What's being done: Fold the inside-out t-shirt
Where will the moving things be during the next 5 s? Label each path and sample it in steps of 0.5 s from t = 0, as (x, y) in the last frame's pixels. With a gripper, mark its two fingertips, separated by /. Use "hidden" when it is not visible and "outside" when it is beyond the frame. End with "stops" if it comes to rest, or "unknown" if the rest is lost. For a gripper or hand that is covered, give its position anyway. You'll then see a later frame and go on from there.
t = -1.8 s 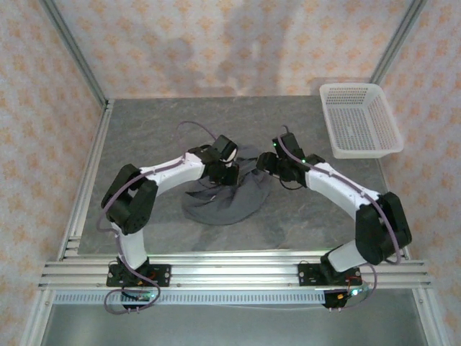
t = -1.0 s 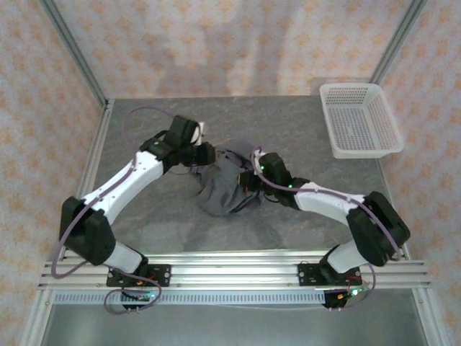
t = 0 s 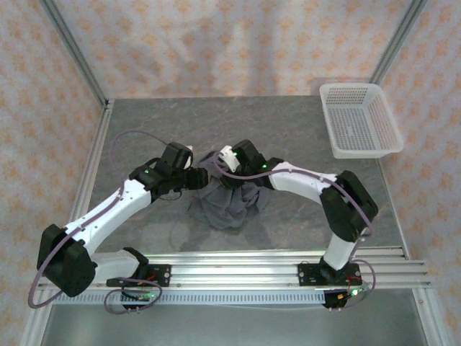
dark gray t-shirt: (228, 192) (229, 192) (230, 191) (229, 191) (228, 194) (228, 197) (231, 200) (233, 202) (234, 198) stops
robot's left gripper: (192, 179)/(205, 177) (193, 182)/(216, 181) (216, 170)/(216, 170) (218, 166)/(218, 166) (211, 166)/(211, 166) (193, 162)/(203, 162) (188, 164)/(201, 165) (208, 173)/(224, 176) (221, 162)/(225, 163) (225, 162)/(226, 162) (226, 166)/(227, 166)
robot's right gripper: (224, 178)/(233, 168) (223, 169)/(223, 169) (235, 159)/(237, 158) (239, 191)/(256, 177) (233, 168)/(233, 168) (228, 171)/(228, 171) (230, 163)/(230, 163) (230, 162)/(230, 162) (231, 162)/(231, 162) (256, 157)/(262, 156) (231, 176)/(248, 166)

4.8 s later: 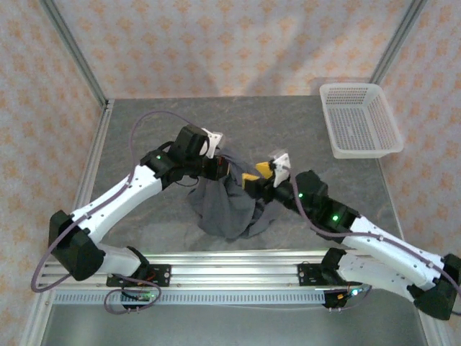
robot's left gripper: (228, 167)/(228, 168) (218, 162)/(219, 162) (198, 161)/(213, 160) (211, 166)/(217, 161) (229, 160)/(229, 160) (219, 160)/(219, 160) (221, 168)/(221, 168) (193, 169)/(203, 168) (201, 163)/(215, 165) (233, 165)/(233, 165) (234, 160)/(234, 160)
robot's right gripper: (244, 174)/(257, 166) (232, 174)/(232, 174) (238, 166)/(238, 166) (238, 164)/(238, 164) (243, 162)/(243, 162) (242, 195)/(252, 189) (223, 178)/(231, 167) (233, 163)/(233, 163) (237, 158)/(237, 158) (245, 154)/(245, 154) (260, 170)/(267, 168)

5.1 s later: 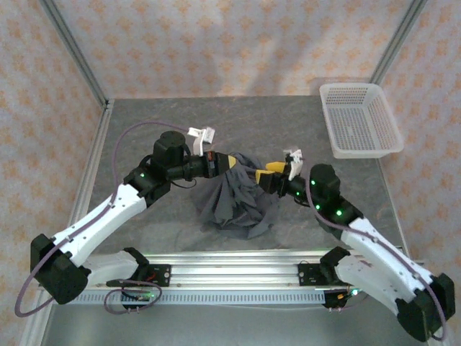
robot's left gripper: (234, 161)/(234, 161) (237, 165)/(237, 165) (219, 158)/(225, 159) (201, 160)/(210, 160) (222, 175)/(237, 172) (240, 177)/(242, 177) (236, 159)/(236, 159) (237, 164)/(237, 164) (237, 164)/(237, 164) (235, 166)/(235, 166) (217, 178)/(217, 178)
robot's right gripper: (258, 171)/(267, 166) (240, 169)/(245, 161) (244, 167)/(244, 167) (247, 156)/(247, 156) (248, 155)/(248, 155) (249, 152)/(249, 152) (265, 169)/(272, 168) (258, 174)/(264, 179) (245, 158)/(253, 170) (253, 167)/(254, 168) (264, 153)/(264, 153)

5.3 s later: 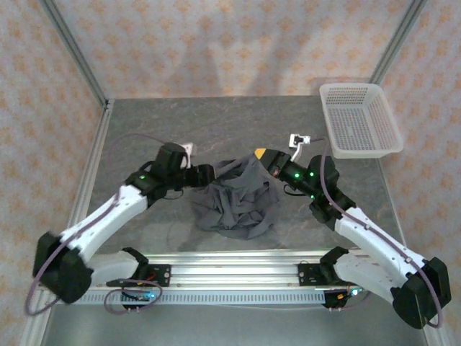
robot's left gripper: (199, 175)/(213, 173) (216, 165)/(231, 173) (239, 161)/(239, 161) (241, 150)/(241, 150) (240, 155)/(240, 155) (236, 161)/(236, 161) (213, 191)/(213, 191) (183, 204)/(197, 200) (201, 192)/(210, 188) (204, 193)/(213, 188) (204, 195)/(210, 192)
robot's right gripper: (257, 151)/(257, 151) (249, 150)/(249, 150) (261, 149)/(261, 149) (280, 163)/(287, 166) (243, 151)/(250, 153) (268, 151)/(271, 153) (240, 176)/(251, 179) (242, 189)/(244, 189) (246, 189)/(247, 189) (233, 188)/(247, 183) (236, 177)/(243, 172)

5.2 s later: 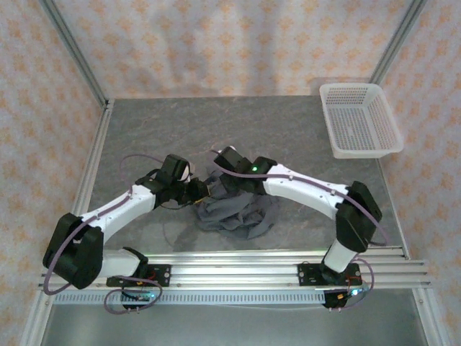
robot's left gripper: (205, 195)/(208, 194) (206, 192)/(206, 192) (204, 189)/(205, 189) (173, 168)/(175, 168) (205, 173)/(216, 168) (238, 173)/(238, 173) (221, 164)/(221, 164) (225, 178)/(225, 178) (202, 180)/(202, 180) (192, 194)/(192, 194) (196, 189)/(196, 189)
robot's right gripper: (229, 180)/(240, 173) (225, 184)/(233, 178) (239, 171)/(239, 171) (257, 146)/(257, 146) (235, 157)/(235, 157) (243, 146)/(243, 146) (260, 219)/(267, 220) (229, 187)/(241, 182) (236, 181)/(236, 181) (228, 185)/(236, 183) (221, 204)/(225, 205)

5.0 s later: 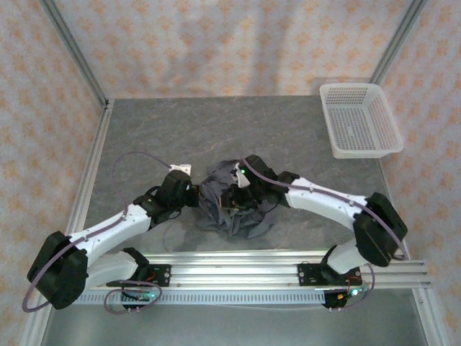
dark gray t-shirt: (234, 201) (234, 201) (234, 201) (233, 201) (234, 202) (239, 201) (245, 196) stops
robot's left gripper: (196, 189)/(196, 189) (197, 187)/(197, 187) (197, 188)/(197, 188) (193, 188)/(193, 188) (171, 188)/(183, 182) (193, 212)/(207, 209) (173, 217)/(181, 214) (201, 201)/(215, 197) (198, 208)/(198, 208) (203, 174)/(203, 174) (213, 149)/(213, 149)
robot's right gripper: (221, 205)/(226, 205) (224, 216)/(230, 220) (216, 205)/(219, 209) (222, 200)/(225, 202) (226, 194)/(236, 193) (231, 198)/(231, 198) (259, 188)/(259, 188) (245, 190)/(245, 190) (254, 182)/(254, 182) (242, 185)/(251, 184) (208, 183)/(225, 170)

